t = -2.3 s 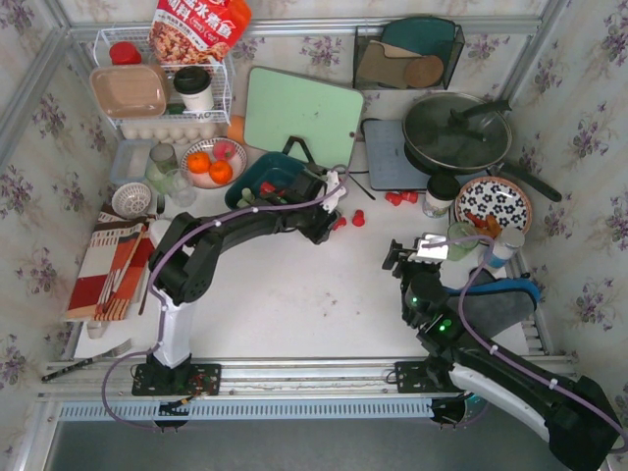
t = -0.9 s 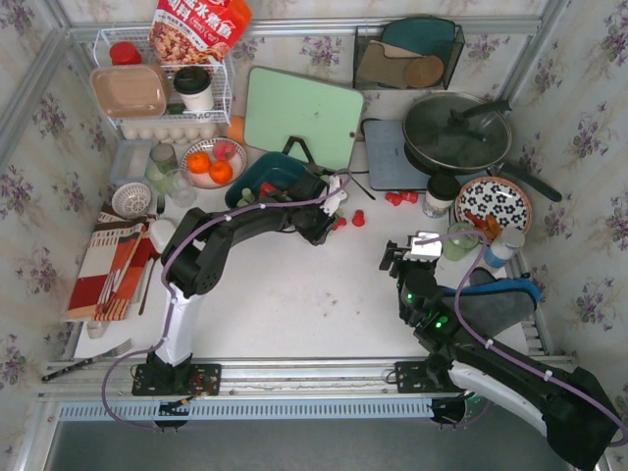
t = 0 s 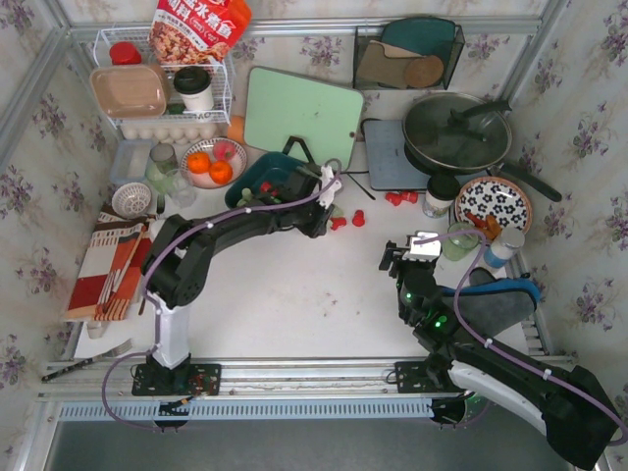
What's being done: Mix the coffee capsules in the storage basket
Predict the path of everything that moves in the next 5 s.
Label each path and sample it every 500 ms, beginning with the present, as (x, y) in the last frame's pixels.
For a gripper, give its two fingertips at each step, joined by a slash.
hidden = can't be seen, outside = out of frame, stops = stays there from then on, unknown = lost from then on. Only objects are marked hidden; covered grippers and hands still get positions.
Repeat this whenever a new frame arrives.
pale green coffee capsule: hidden (291, 191) hidden hidden hidden hidden (247, 195) (247, 195) hidden hidden hidden
robot's left gripper: (320, 227)/(325, 231) (286, 194)/(292, 197) (247, 202)/(257, 203) (246, 202)/(260, 203) (265, 204)/(279, 207) (305, 213)/(318, 220) (305, 214)/(317, 220) (305, 222)/(313, 227) (303, 223)/(309, 225) (292, 193)/(298, 195) (270, 201)/(276, 202)

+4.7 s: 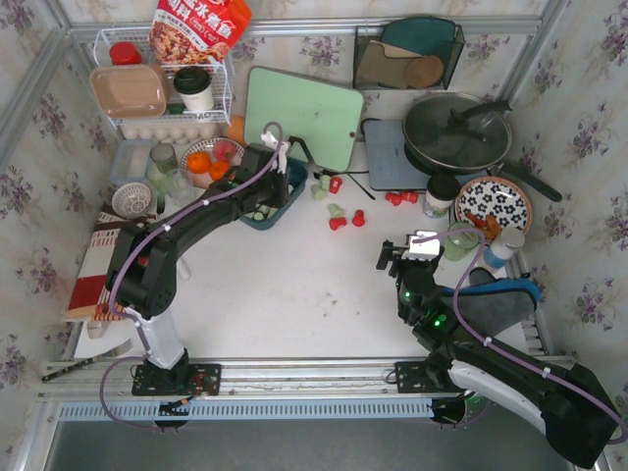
pale green coffee capsule: (286, 189) hidden hidden hidden (262, 204) stops
robot's left gripper: (281, 195)/(288, 197) (264, 198)/(271, 199) (256, 205)/(268, 205) (247, 200)/(270, 201) (239, 210)/(263, 211) (228, 230)/(254, 233) (224, 233)/(250, 236) (225, 233)/(250, 236) (223, 238)/(248, 241) (227, 236)/(252, 239) (227, 236)/(253, 238)
robot's right gripper: (388, 240)/(420, 242) (387, 240)/(419, 242) (385, 242)/(417, 243) (375, 238)/(406, 238) (352, 206)/(381, 207) (355, 210)/(379, 213) (353, 216)/(371, 218) (355, 215)/(367, 216) (356, 197)/(368, 198) (295, 179)/(308, 177) (265, 186)/(276, 184)

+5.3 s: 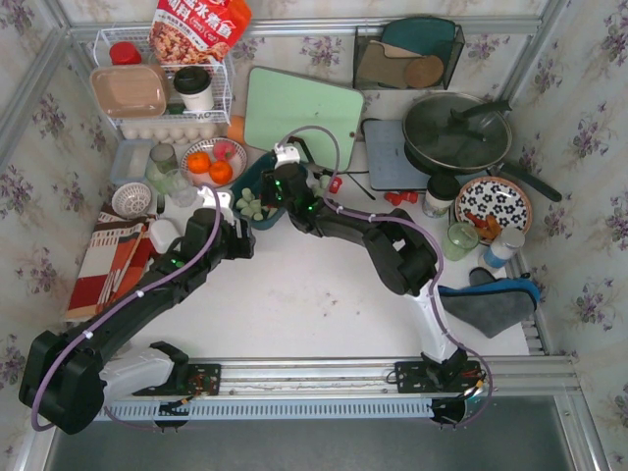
red coffee capsule: hidden hidden hidden (338, 223) (338, 223) (338, 223) hidden hidden (265, 195) stops
robot's left gripper: (228, 236)/(254, 239) (229, 236)/(254, 238) (229, 238)/(254, 240) (229, 239)/(255, 241) (230, 239)/(256, 241) (231, 239)/(256, 241) (231, 239)/(256, 241) (227, 241)/(254, 242) (218, 243)/(250, 242) stops
robot's right gripper: (260, 189)/(278, 185) (269, 191)/(292, 186) (302, 205)/(332, 201) (323, 224)/(352, 219) (325, 223)/(351, 218) (323, 225)/(346, 221) (328, 222)/(341, 220) (296, 197)/(310, 193) (258, 185)/(276, 180) (263, 185)/(293, 175) (327, 202)/(362, 196)

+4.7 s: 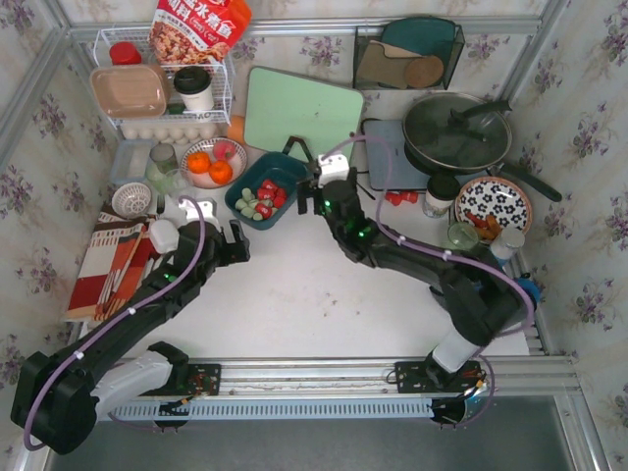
robot's left gripper: (215, 244)/(247, 241) (215, 242)/(248, 238) (230, 230)/(264, 230) (268, 223)/(301, 229) (306, 214)/(336, 222) (325, 204)/(352, 210) (324, 207)/(341, 212) (326, 210)/(335, 212) (324, 190)/(335, 193) (293, 176)/(305, 180) (268, 176)/(280, 178)
robot's right gripper: (301, 189)/(335, 181) (350, 231)/(385, 225) (371, 233)/(408, 231) (392, 232)/(428, 237) (399, 231)/(436, 240) (397, 230)/(433, 238) (394, 230)/(430, 237) stops

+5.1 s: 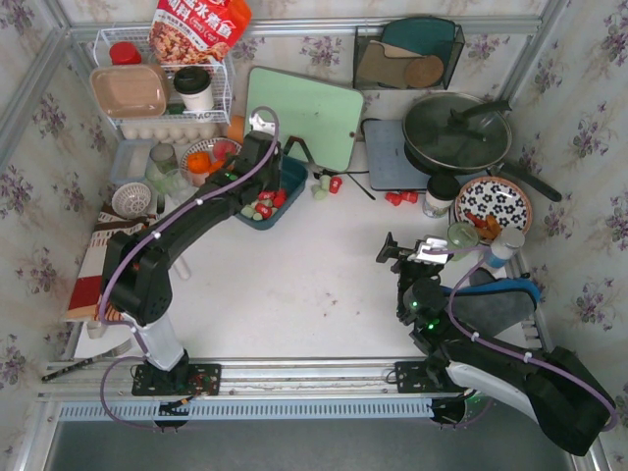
robot's left gripper: (265, 175)/(276, 177) (263, 174)/(274, 174) (254, 180)/(274, 180) (243, 183)/(276, 183) (234, 232)/(266, 235) (230, 247)/(263, 250) stops
robot's right gripper: (391, 232)/(427, 238) (391, 231)/(427, 237) (390, 231)/(427, 237) (388, 230)/(424, 236) (373, 228)/(409, 231) (352, 211)/(385, 212) (312, 190)/(336, 188) (307, 186)/(323, 182) (309, 188)/(322, 185) (309, 193)/(321, 190) (314, 190)/(325, 188)

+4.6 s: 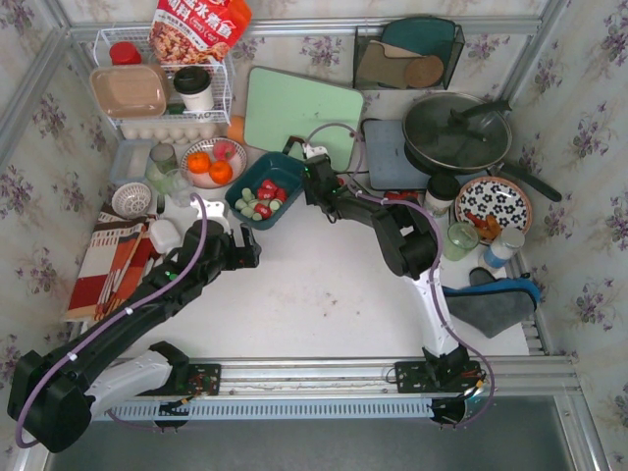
robot's left gripper: (227, 248)/(260, 248) (225, 247)/(258, 247) (218, 248)/(251, 246) (214, 249)/(246, 246) (215, 249)/(248, 246) (215, 250)/(248, 246) (215, 249)/(248, 246) (231, 244)/(263, 244) (279, 215)/(305, 220) (321, 192)/(338, 196) (318, 182)/(331, 185)
robot's right gripper: (310, 193)/(320, 191) (313, 187)/(325, 185) (263, 208)/(274, 202) (262, 191)/(272, 187) (269, 185)/(287, 179) (279, 185)/(309, 176) (339, 207)/(374, 203) (380, 235)/(415, 236) (388, 227)/(424, 233) stops

